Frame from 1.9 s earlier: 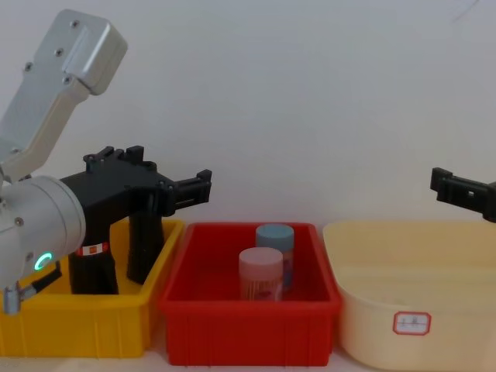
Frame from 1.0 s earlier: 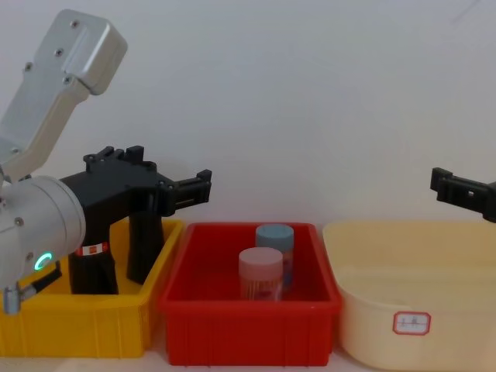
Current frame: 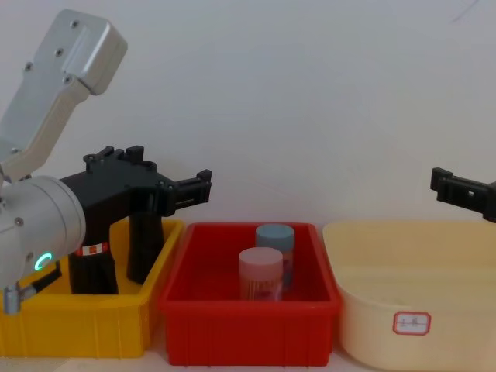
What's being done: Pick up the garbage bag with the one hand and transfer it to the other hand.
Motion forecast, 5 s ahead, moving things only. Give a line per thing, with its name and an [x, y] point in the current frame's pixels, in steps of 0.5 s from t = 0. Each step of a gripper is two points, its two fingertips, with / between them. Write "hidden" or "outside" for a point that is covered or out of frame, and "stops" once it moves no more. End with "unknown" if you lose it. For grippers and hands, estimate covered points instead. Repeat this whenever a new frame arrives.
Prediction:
robot's left gripper: [142, 152]/[206, 179] [142, 152]/[206, 179] [146, 156]/[208, 184] [129, 180]/[188, 208] [87, 185]/[147, 213] [56, 183]/[116, 211] [33, 194]/[92, 221] [36, 190]/[92, 216] [39, 185]/[93, 210] [56, 189]/[107, 214] [78, 198]/[124, 222]

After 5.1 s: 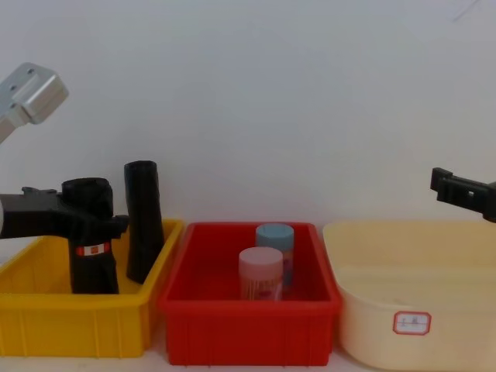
black garbage bag roll with red label: [91, 250] [95, 250] [102, 246] [134, 195] [181, 104] [224, 46] [251, 34] [268, 27] [270, 26] stops
robot's left gripper: [81, 200]/[124, 222] [95, 207]/[118, 220] [100, 208]/[119, 219] [136, 160]/[154, 170] [183, 45]/[201, 54] outside outside outside stops
robot's right gripper: [433, 174]/outside [433, 174]/outside [433, 174]/outside [433, 174]/outside [433, 174]/outside [433, 174]/outside [433, 163]/outside [412, 132]/[474, 116] [363, 114]/[413, 92] [322, 98]/[367, 70] [277, 81]/[323, 52]

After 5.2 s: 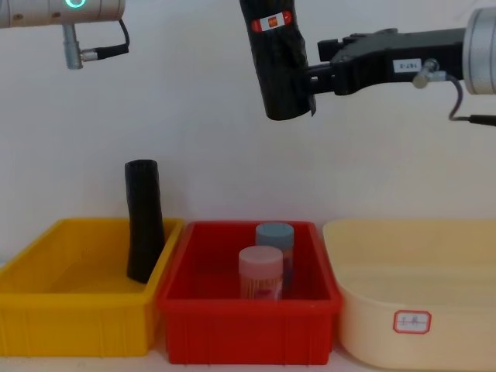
black garbage bag roll with red label: [272, 26] [272, 26] [272, 26] [269, 26] [264, 26] [266, 26] [275, 26] [299, 30] [344, 49] [409, 81] [471, 135]
robot's right gripper: [270, 76]/[316, 47] [256, 67]/[303, 43] [237, 75]/[284, 54] [231, 80]/[269, 64] [235, 79]/[259, 69] [235, 80]/[259, 70] [244, 77]/[269, 69] [265, 78]/[291, 72] [310, 98]/[336, 92] [377, 127]/[404, 121] [446, 170]/[476, 163]

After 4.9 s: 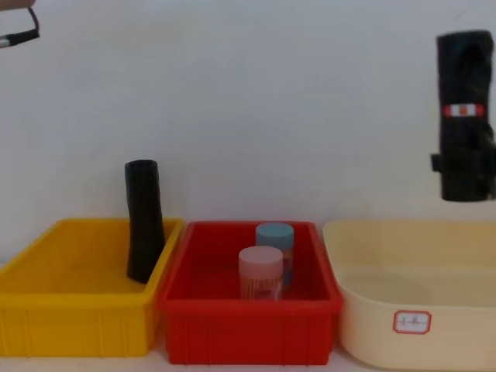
black garbage bag roll with red label: [465, 115] [487, 209] [473, 268] [472, 284] stops
robot's left gripper: outside outside outside [113, 6]/[168, 24] [78, 72]/[133, 89] [62, 93]/[119, 110] [62, 99]/[118, 116] [91, 115]/[142, 134] [102, 126]/[152, 146] [105, 129]/[155, 150] [106, 130]/[156, 151]
robot's right gripper: [434, 161]/[464, 154] [470, 193]/outside [476, 206]/outside [480, 209]/outside [481, 210]/outside [481, 210]/outside [481, 210]/outside [481, 210]/outside [474, 210]/outside [430, 207]/[481, 187] [376, 212]/[418, 187]

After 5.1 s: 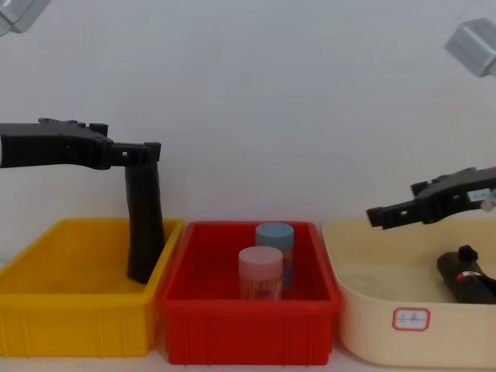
robot's right gripper: [367, 216]/[408, 190] [336, 231]/[372, 203] [325, 235]/[357, 206] [313, 242]/[342, 213] [302, 242]/[331, 214] [299, 239]/[327, 211] [296, 232]/[324, 205] [282, 217]/[311, 191] [251, 245]/[278, 217] [235, 260]/[261, 230] [240, 266]/[265, 234]

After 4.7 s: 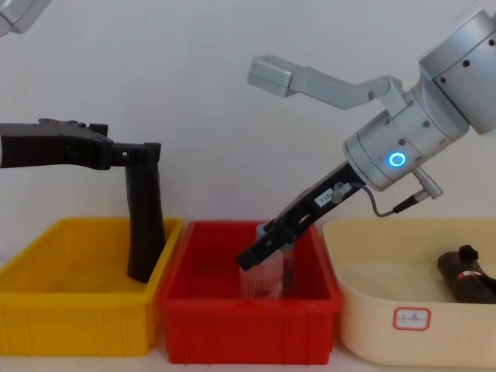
pink-lidded toothpick jar: [261, 285] [261, 285] [261, 285] [261, 285] [261, 285] [260, 286] [259, 286] [262, 275] [281, 242] [309, 197] [325, 170]
robot's right gripper: [236, 263]/[262, 232] [243, 271]/[268, 238] [246, 283]/[270, 249] [246, 288]/[269, 254] [243, 290]/[267, 256] [245, 287]/[263, 261] [246, 286]/[262, 263] [248, 279]/[264, 257] [259, 240]/[275, 221] [283, 190]/[302, 173] [341, 153]/[363, 139]

